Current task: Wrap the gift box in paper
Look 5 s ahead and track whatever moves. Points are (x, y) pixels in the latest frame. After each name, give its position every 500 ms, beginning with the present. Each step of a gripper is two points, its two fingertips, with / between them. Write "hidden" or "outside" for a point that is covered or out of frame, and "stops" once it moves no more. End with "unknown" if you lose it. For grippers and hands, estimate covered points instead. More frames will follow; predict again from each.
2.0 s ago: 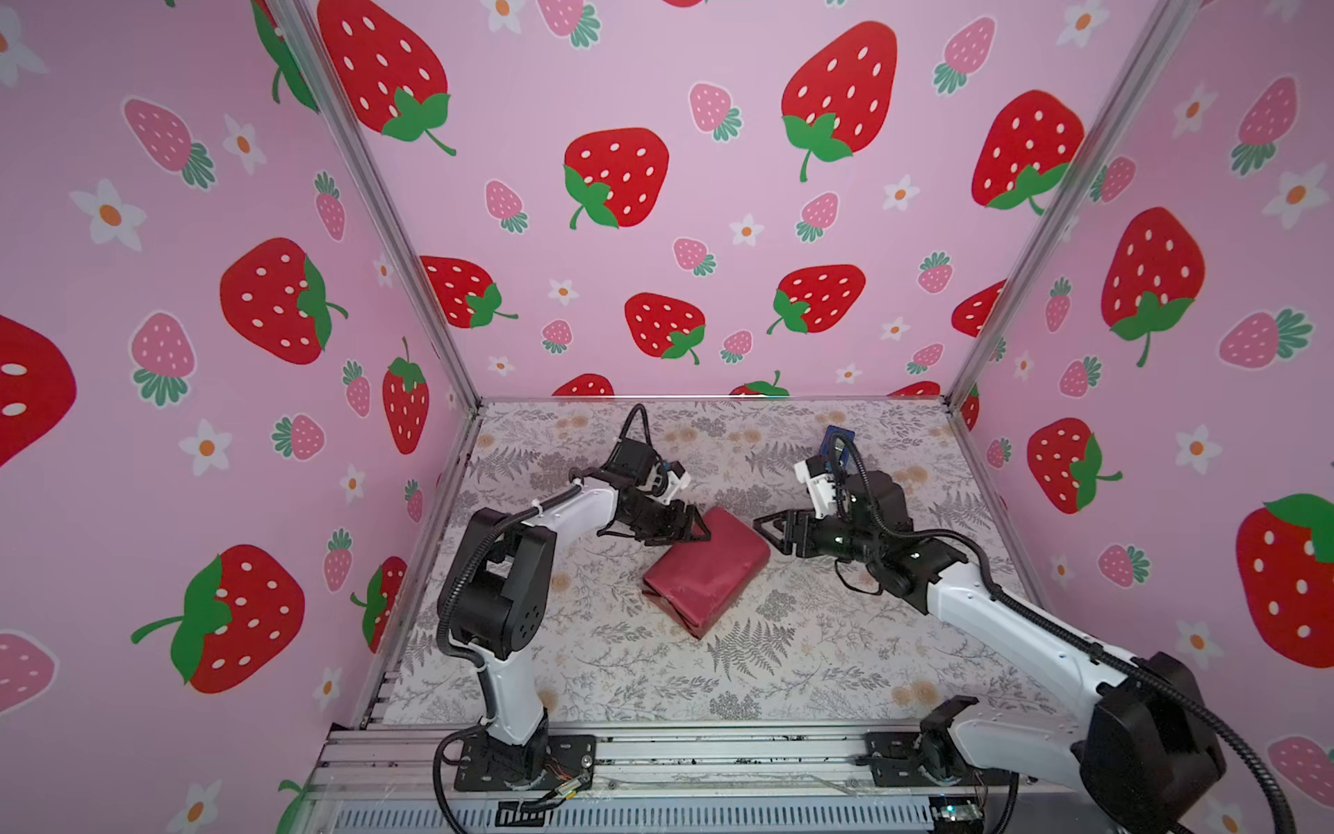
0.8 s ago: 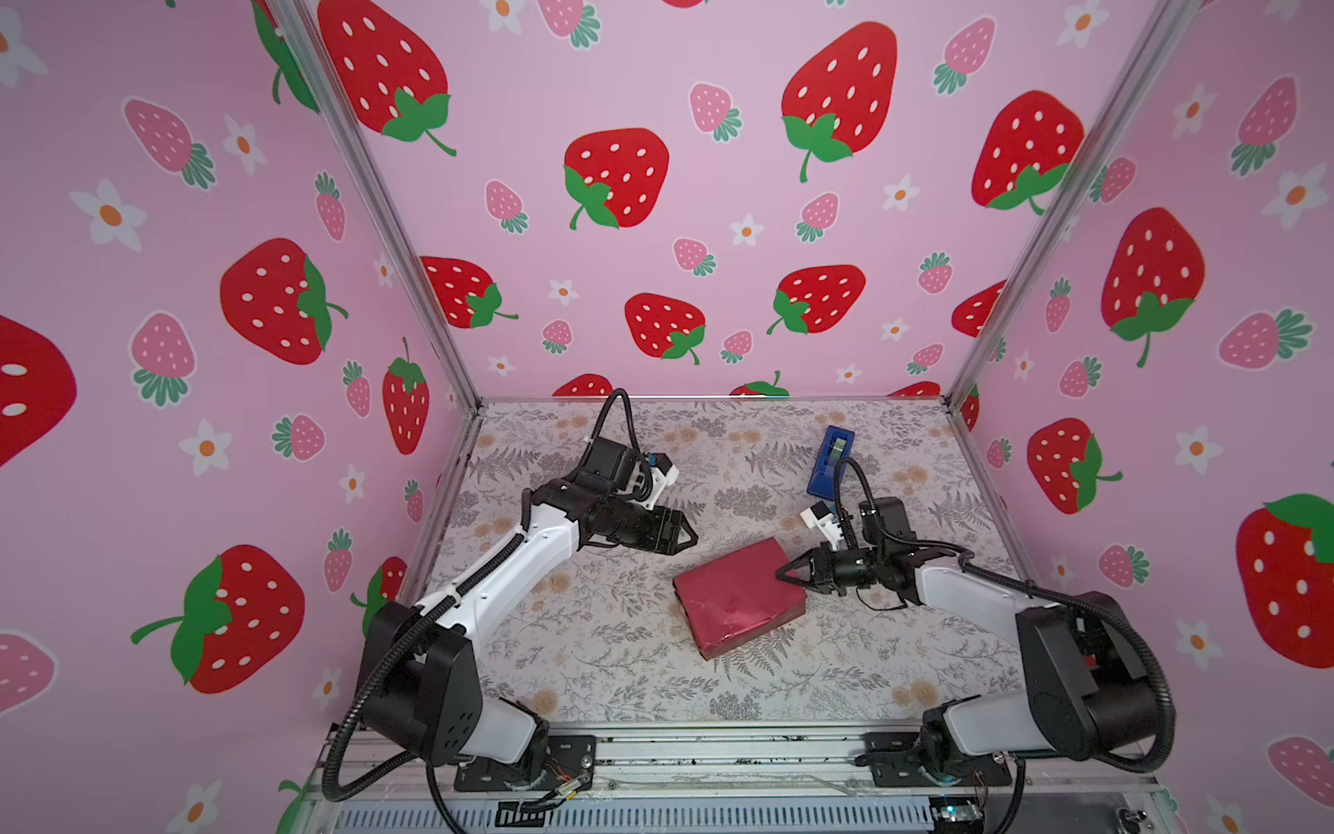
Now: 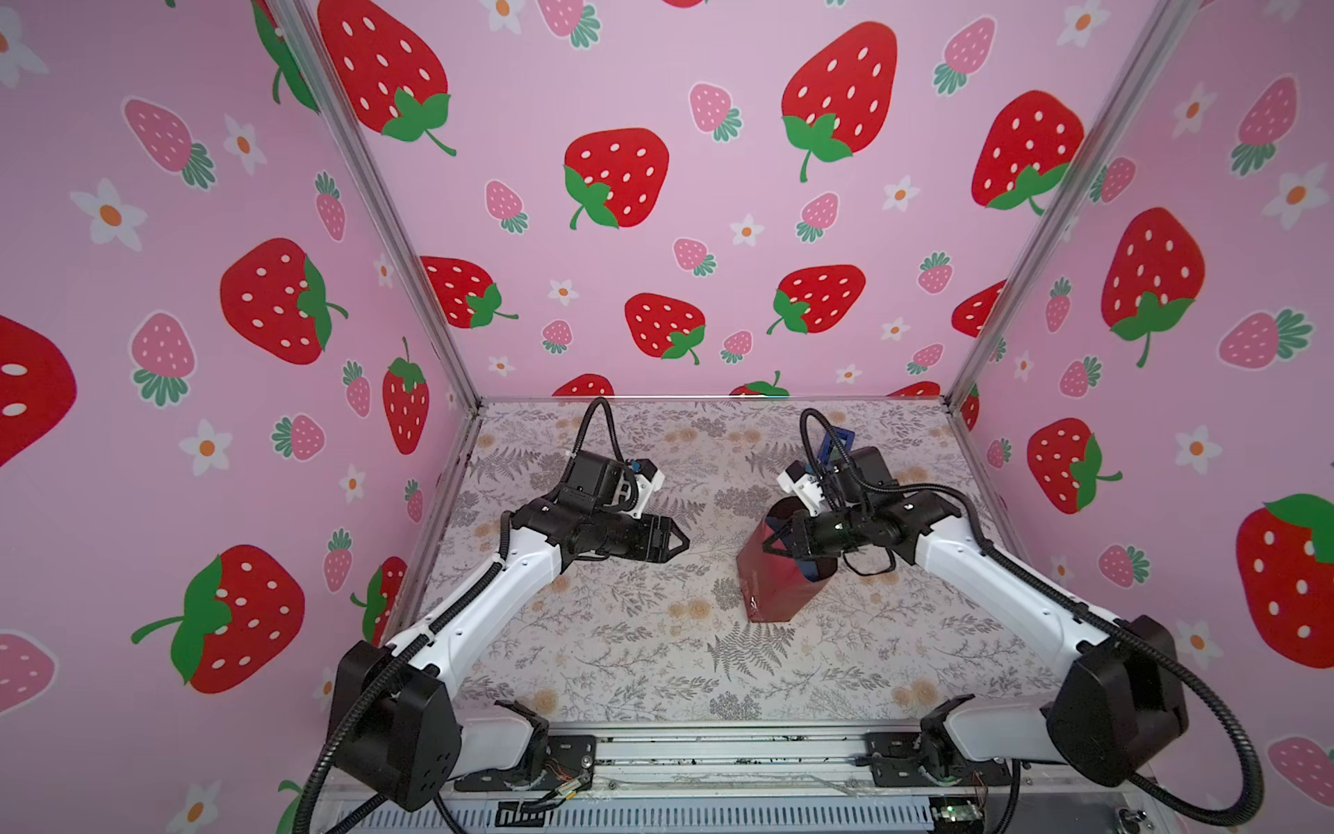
gift box in red wrapping paper: (782, 565) (775, 565) (775, 565) (773, 565) (775, 565) (775, 565) (775, 565) (773, 564) (755, 572) (721, 584) (721, 584)
robot's left gripper: (659, 540)/(688, 543) (656, 543)/(685, 545) (655, 544)/(683, 545) (654, 543)/(682, 545) (676, 520)/(700, 520) (723, 508)/(734, 507) (743, 537)/(750, 535) (747, 540)/(753, 538) (716, 562)/(721, 560) (673, 606)/(680, 604) (648, 570)/(656, 569)
robot's right gripper: (764, 548)/(764, 548) (748, 535)/(760, 534) (771, 544)/(771, 544) (768, 547)/(768, 547) (792, 516)/(792, 516) (847, 590)/(847, 590) (799, 630)/(799, 630) (796, 611)/(796, 611) (786, 600)/(786, 600) (760, 587)/(760, 587) (758, 511)/(758, 511)

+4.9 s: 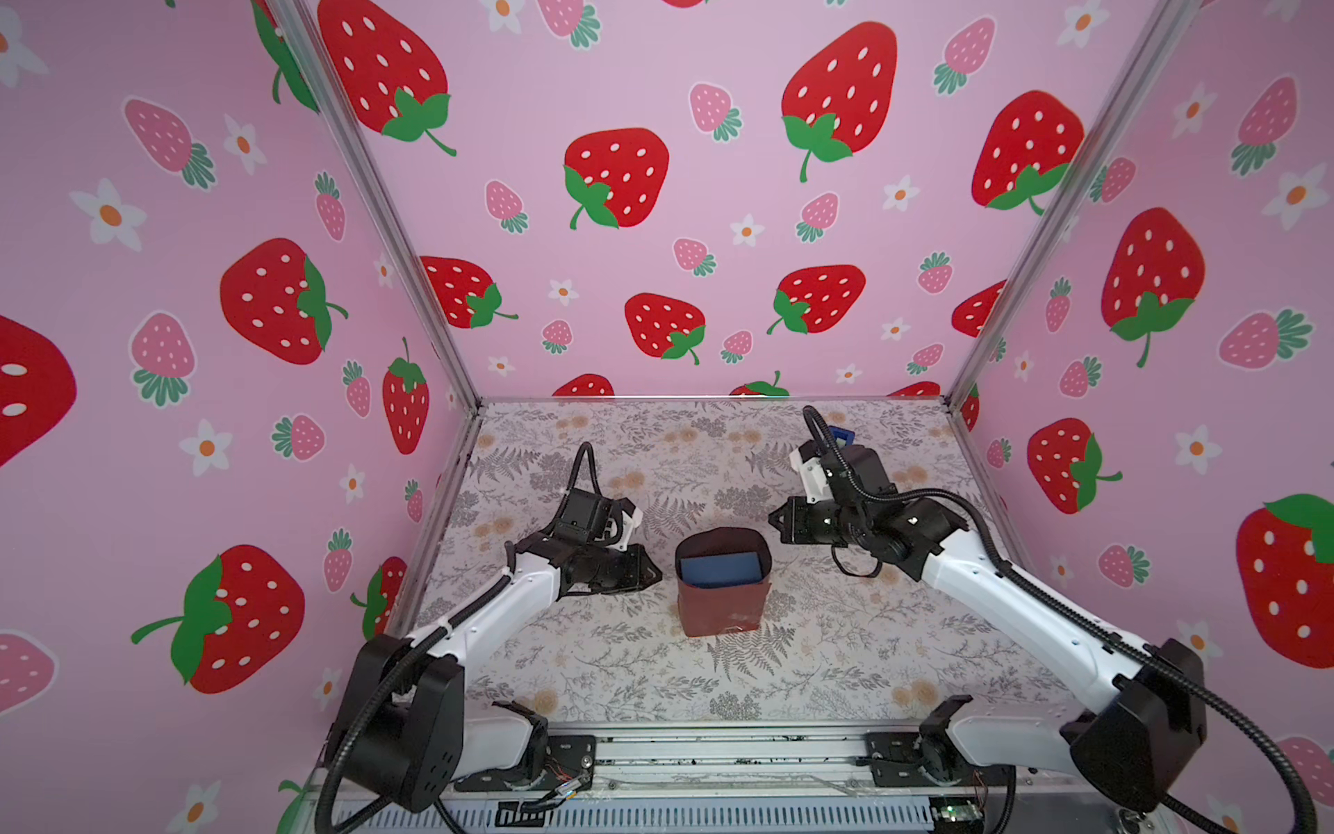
robot's left gripper: (653, 576)/(661, 575) (629, 577)/(641, 576) (626, 583)/(639, 582) (634, 579)/(647, 576) (646, 577)/(660, 574) (658, 599)/(686, 609) (653, 589)/(690, 610) (663, 588)/(700, 610) (665, 576)/(703, 597) stops
robot's right gripper: (770, 519)/(770, 519) (707, 548)/(707, 548) (698, 559)/(698, 559) (700, 560)/(700, 560) (751, 497)/(771, 492) (776, 551)/(815, 538) (765, 586)/(792, 557) (758, 579)/(786, 551) (776, 588)/(804, 553) (742, 601)/(766, 567) (735, 586)/(761, 556)

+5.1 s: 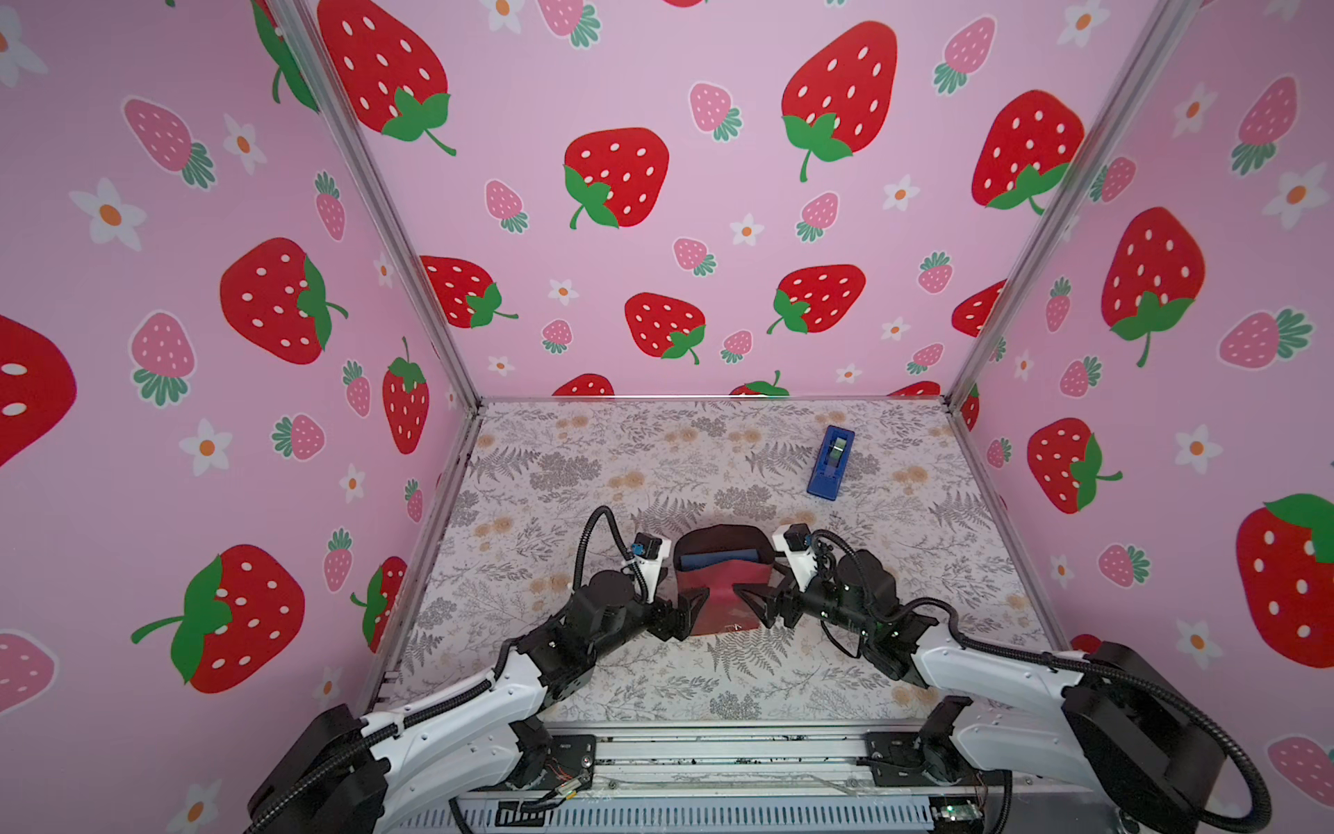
robot's left gripper: (668, 570)/(706, 589) (670, 569)/(707, 587) (668, 560)/(707, 579) (671, 560)/(710, 578) (675, 559)/(704, 572) (675, 555)/(701, 566) (676, 558)/(701, 568) (671, 559)/(697, 568) (674, 555)/(692, 558) (677, 549)/(680, 549) (685, 538)/(685, 538)
robot's right gripper: (735, 586)/(760, 557) (733, 584)/(758, 558) (732, 570)/(761, 543) (731, 572)/(759, 549) (733, 566)/(760, 551) (732, 557)/(758, 549) (730, 559)/(758, 555) (731, 554)/(753, 551) (734, 553)/(750, 551) (748, 545)/(749, 545) (750, 534)/(750, 534)

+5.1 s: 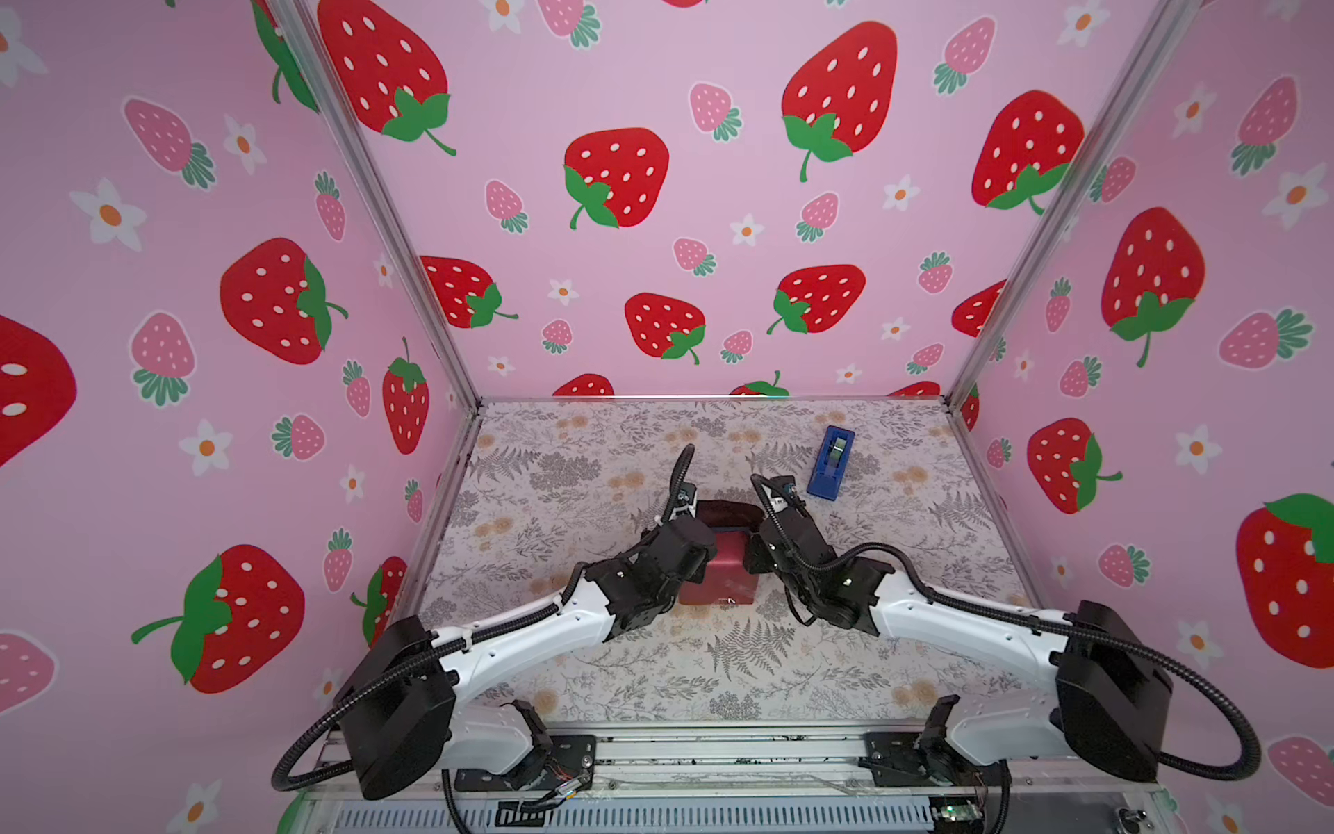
robot's left gripper: (687, 530)/(688, 530) (693, 530)/(693, 530) (698, 530)/(698, 530) (698, 529)/(698, 530) (683, 522)/(693, 524) (647, 551)/(659, 550) (676, 558)/(687, 556) (679, 548)/(690, 546) stops
robot's right gripper: (751, 526)/(751, 526) (756, 528)/(756, 528) (741, 497)/(760, 496) (726, 543)/(726, 543) stops

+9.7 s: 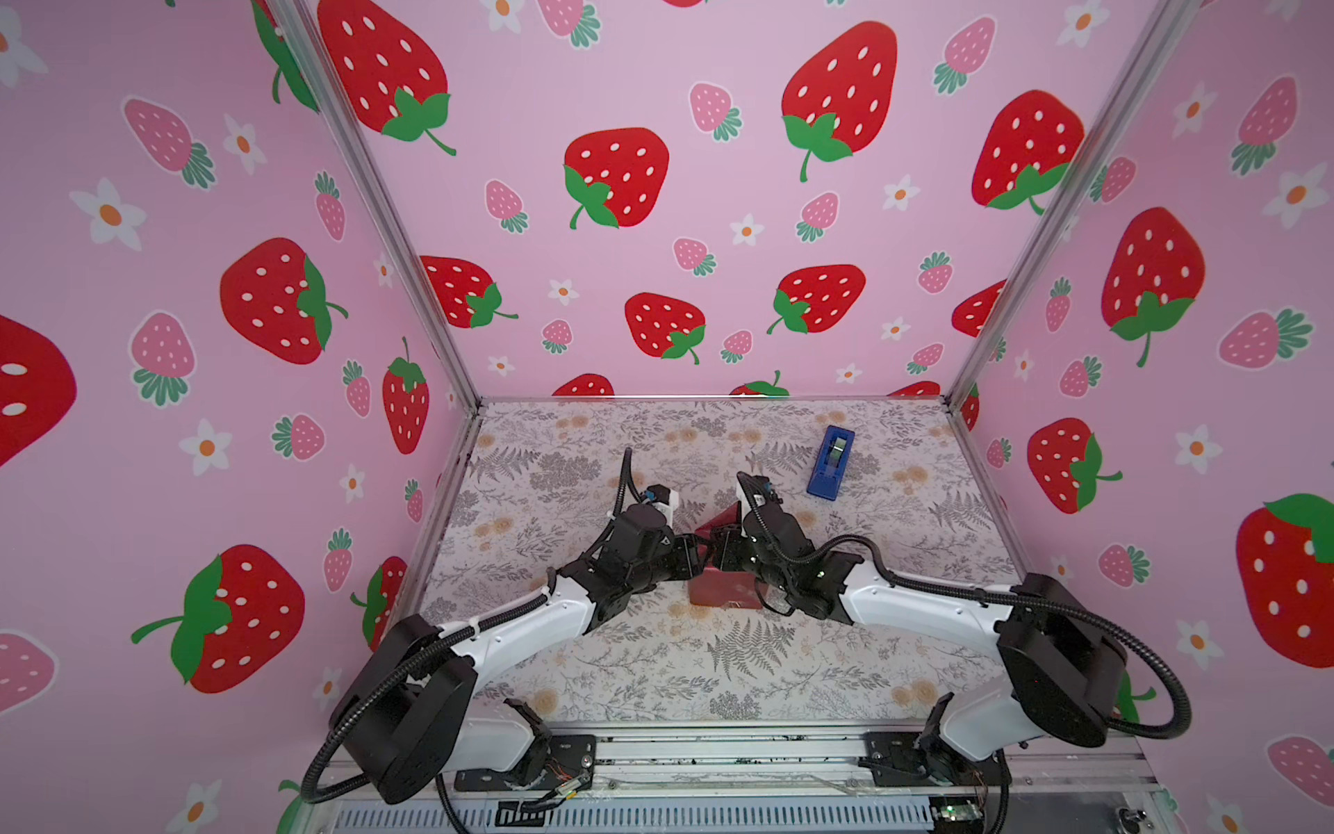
robot's right gripper: (716, 531)/(716, 531) (732, 528)/(735, 528) (792, 511)/(822, 518) (782, 556)/(807, 562) (772, 555)/(794, 559) (772, 550)/(796, 555) (784, 539)/(809, 546) (777, 542)/(801, 547) (777, 541)/(799, 546) (770, 543)/(792, 547) (754, 537)/(776, 541)

